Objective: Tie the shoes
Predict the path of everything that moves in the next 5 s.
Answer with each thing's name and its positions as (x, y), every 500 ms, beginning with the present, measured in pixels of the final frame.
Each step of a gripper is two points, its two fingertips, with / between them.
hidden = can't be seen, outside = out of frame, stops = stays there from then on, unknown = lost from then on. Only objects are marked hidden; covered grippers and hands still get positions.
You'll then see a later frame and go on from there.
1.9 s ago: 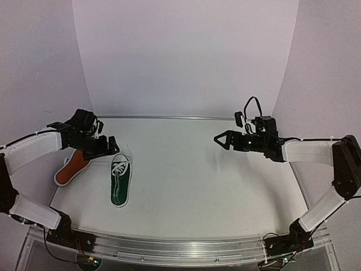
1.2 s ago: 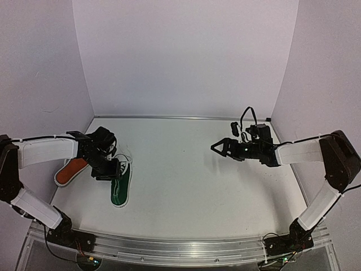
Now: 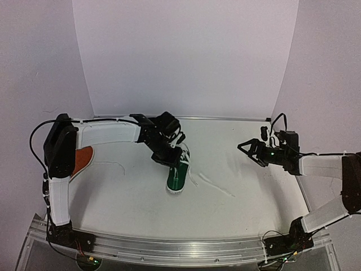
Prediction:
green sneaker with white laces: (178, 169) (177, 173) (175, 177) stops
left gripper: (177, 166)/(179, 162) (174, 172)/(177, 166) (172, 177)/(176, 169) (167, 162)/(169, 157) (169, 153)/(170, 150) (171, 154)/(172, 151) (170, 156)/(171, 153) (166, 161)/(167, 159) (161, 189)/(161, 188) (176, 204)/(176, 202) (162, 169)/(162, 167)
right gripper: (237, 147)/(238, 145) (222, 163)/(223, 161) (208, 178)/(208, 176) (212, 188)/(211, 185) (209, 188)/(207, 186) (200, 184)/(200, 182) (194, 183)/(193, 179) (197, 185)/(196, 183) (187, 142)/(187, 141) (158, 133)/(158, 131) (184, 139)/(185, 137)

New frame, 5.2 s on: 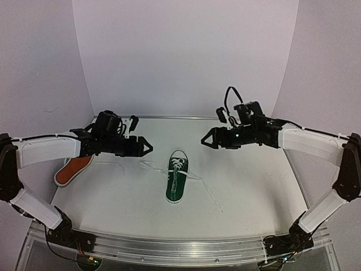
left gripper: (153, 150)/(153, 148) (149, 154)/(151, 151) (150, 165)/(152, 161) (146, 166)/(147, 165) (137, 164)/(138, 163) (126, 161)/(127, 160) (144, 146)/(144, 145) (183, 133)/(183, 132) (210, 153)/(210, 152) (207, 175)/(207, 174) (200, 189)/(202, 188)
right gripper: (201, 143)/(201, 140) (209, 185)/(208, 182) (206, 195)/(204, 191) (211, 195)/(209, 193) (220, 190)/(219, 188) (230, 183)/(230, 181) (232, 177)/(232, 175) (228, 174)/(228, 172) (228, 174)/(228, 173) (226, 171)/(226, 170) (223, 169)/(223, 168)

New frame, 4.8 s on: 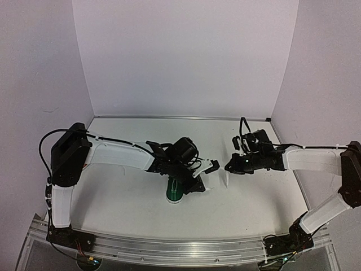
left gripper: (204, 191)/(205, 190) (192, 186)/(195, 183) (168, 158)/(168, 155) (171, 166)/(172, 164) (170, 170)/(171, 168) (171, 167)/(171, 166) (171, 166)/(172, 164) (172, 168)/(173, 165) (174, 169)/(175, 166) (173, 168)/(173, 167) (172, 163)/(172, 162)
right gripper: (225, 169)/(225, 168) (219, 168)/(219, 167) (208, 147)/(208, 146) (190, 143)/(190, 142) (181, 143)/(181, 141) stops

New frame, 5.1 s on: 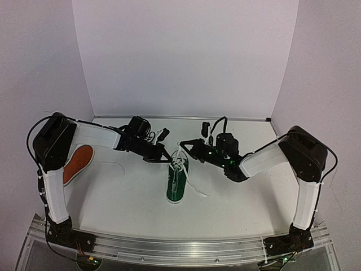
left gripper: (172, 162)/(172, 161) (172, 162)/(172, 161) (172, 162)/(172, 160) (174, 160)/(174, 159) (168, 158)/(168, 156) (159, 162)/(160, 160) (162, 172)/(164, 169) (167, 174)/(168, 172) (165, 173)/(165, 172) (162, 173)/(162, 172) (160, 169)/(160, 168)
right gripper: (180, 144)/(180, 143) (174, 154)/(175, 153) (177, 163)/(178, 161) (173, 164)/(174, 161) (171, 165)/(173, 162) (171, 165)/(172, 163) (171, 165)/(172, 163) (171, 165)/(172, 162) (175, 168)/(176, 163) (187, 178)/(188, 172) (195, 178)/(195, 176)

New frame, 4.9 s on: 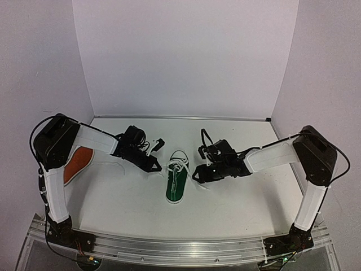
left gripper: (161, 171)/(162, 169) (148, 157)/(149, 156) (127, 154)/(128, 153) (118, 166)/(120, 164) (123, 141)/(126, 137) (137, 138)/(140, 134) (153, 154)/(151, 146) (163, 167)/(161, 158) (165, 171)/(164, 164) (163, 171)/(164, 169) (164, 162)/(164, 160)
right gripper: (192, 178)/(192, 176) (213, 181)/(213, 179) (232, 183)/(232, 180) (236, 186)/(236, 183) (215, 155)/(216, 152) (197, 133)/(198, 130) (194, 138)/(195, 135) (193, 143)/(194, 141) (193, 144)/(194, 142) (193, 144)/(194, 142) (191, 147)/(192, 144)

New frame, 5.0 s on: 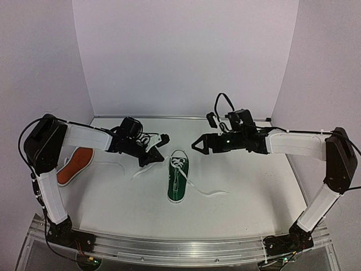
left gripper: (164, 161)/(164, 159) (167, 159)/(167, 158) (170, 158)/(170, 156) (171, 157)/(171, 155) (172, 159)/(170, 152) (174, 161)/(171, 151) (177, 162)/(176, 158) (174, 166)/(173, 162) (174, 166)/(171, 157) (180, 161)/(176, 154) (183, 161)/(180, 158)
right gripper: (191, 147)/(192, 145) (183, 153)/(183, 150) (175, 158)/(175, 156) (172, 159)/(172, 157) (175, 156)/(175, 154) (177, 154)/(177, 153) (179, 155)/(179, 153) stops

